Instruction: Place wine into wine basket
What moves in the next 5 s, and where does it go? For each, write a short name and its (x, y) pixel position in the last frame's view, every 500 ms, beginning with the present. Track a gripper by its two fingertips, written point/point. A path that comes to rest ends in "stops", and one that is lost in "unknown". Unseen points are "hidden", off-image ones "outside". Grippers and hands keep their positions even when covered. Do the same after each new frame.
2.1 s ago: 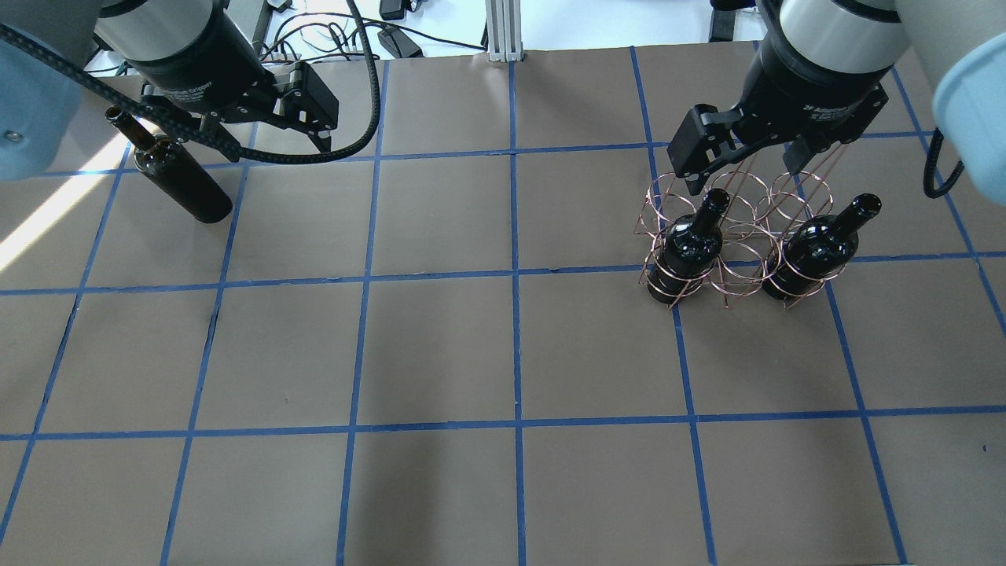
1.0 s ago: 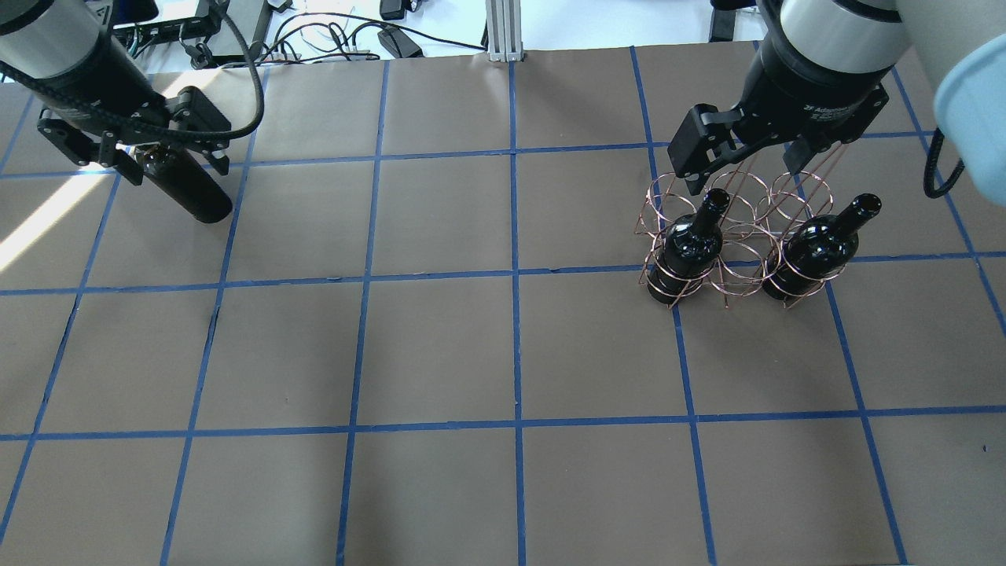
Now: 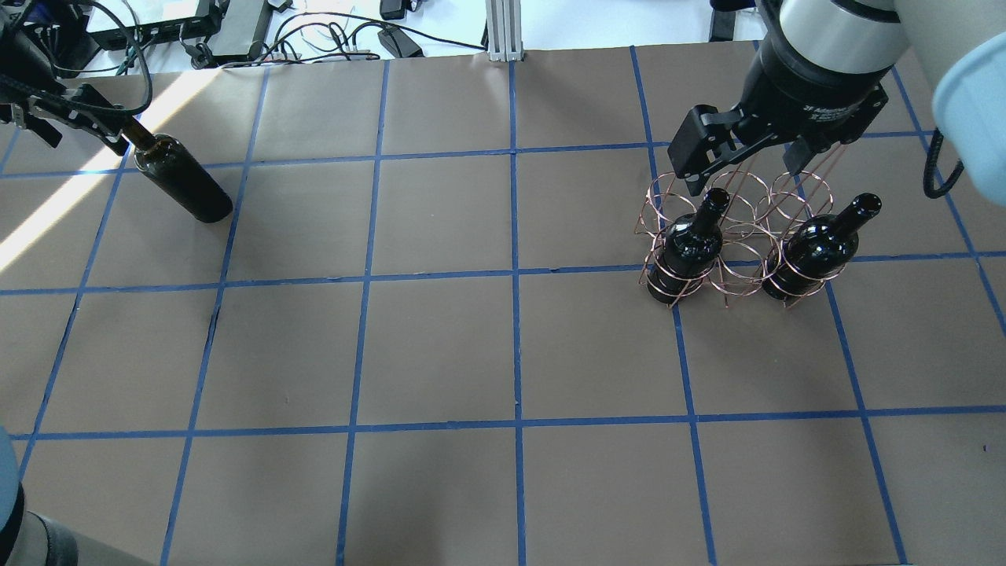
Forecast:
dark wine bottle: (179, 174) (179, 174) (179, 174) (179, 174) (204, 176) (232, 177) (299, 206) (421, 257) (501, 296) (490, 305) (484, 296)
robot's left gripper: (57, 141)/(120, 149) (85, 126)/(142, 135) (95, 120)/(150, 127) (107, 120)/(156, 125) (124, 122)/(143, 124) (165, 118)/(185, 121) (253, 156)/(275, 155) (396, 214)/(420, 209) (476, 262)/(501, 255) (465, 271)/(490, 266) (461, 257)/(486, 252)
robot's right gripper: (695, 184)/(787, 165) (695, 184)/(788, 165) (695, 184)/(787, 165) (694, 184)/(787, 165) (694, 184)/(786, 165) (692, 185)/(784, 167) (691, 186)/(782, 168) (690, 186)/(782, 168) (690, 187)/(782, 168) (691, 186)/(783, 168) (676, 184)/(767, 167)

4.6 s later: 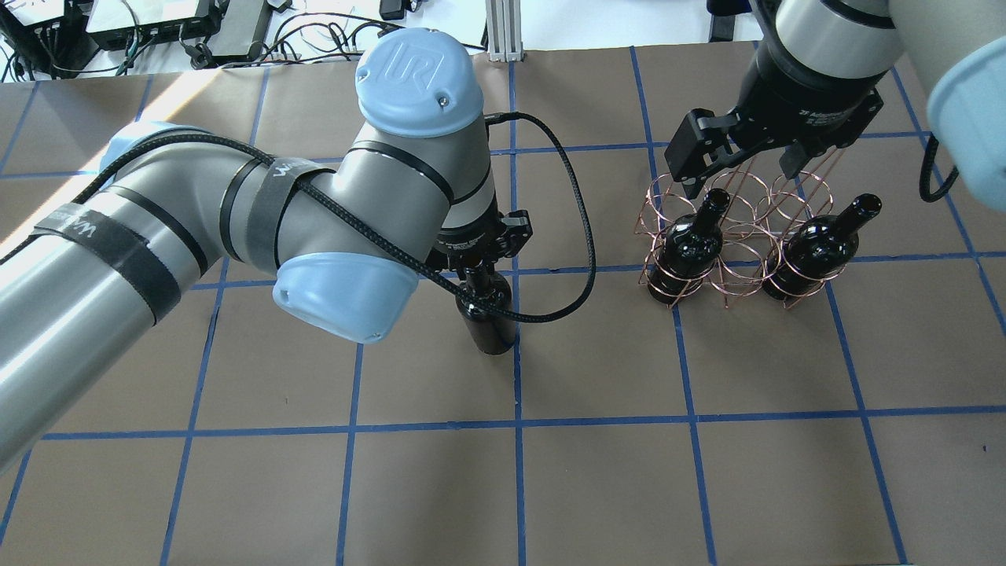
dark wine bottle: (486, 305) (484, 292) stops
robot's left gripper: (464, 271)/(489, 265) (459, 251)/(484, 245) (458, 248)/(483, 243) (459, 251)/(483, 246) (442, 249)/(495, 236) (369, 184)/(441, 162) (272, 177)/(357, 167) (227, 176)/(313, 175) (226, 144)/(307, 141) stops
robot's right gripper: (691, 186)/(783, 168) (672, 185)/(762, 169) (676, 186)/(767, 170) (689, 182)/(780, 164) (696, 183)/(787, 163) (681, 179)/(774, 169) (560, 191)/(645, 186) (457, 214)/(535, 213) (447, 237)/(519, 235) (457, 257)/(520, 254) (467, 260)/(493, 259)

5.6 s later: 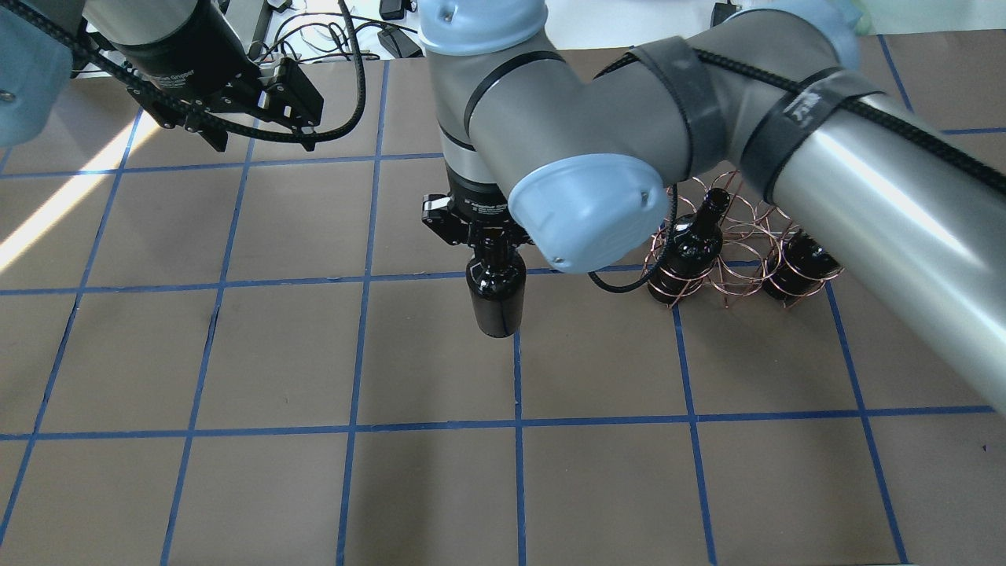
dark wine bottle: (495, 286) (616, 300) (734, 291) (794, 244) (782, 223) (772, 213) (771, 214) (770, 216) (769, 219) (764, 232) (758, 244)
robot's right gripper: (483, 253)/(509, 253) (603, 252)/(634, 250) (742, 237)/(775, 231) (813, 191)/(846, 186) (792, 167)/(822, 163) (788, 159)/(817, 156) (789, 162)/(818, 158) (786, 166)/(814, 163) (784, 167)/(812, 164) (781, 186)/(807, 183) (772, 202)/(798, 200)

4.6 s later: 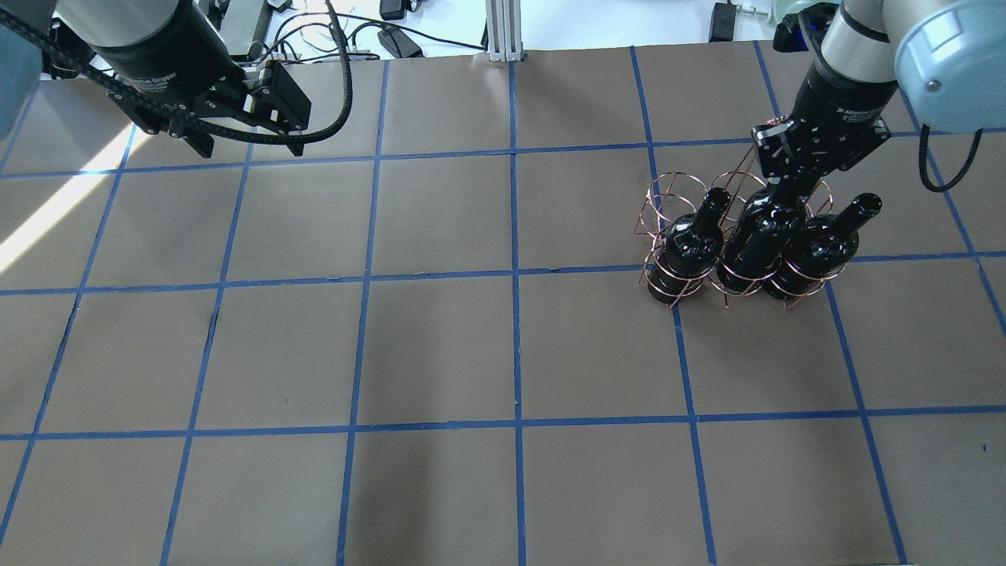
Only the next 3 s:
robot's right gripper: (778, 191)/(804, 189) (771, 206)/(796, 204) (763, 208)/(801, 205) (751, 170)/(829, 162) (720, 182)/(799, 172) (712, 177)/(795, 167) (714, 162)/(802, 151)

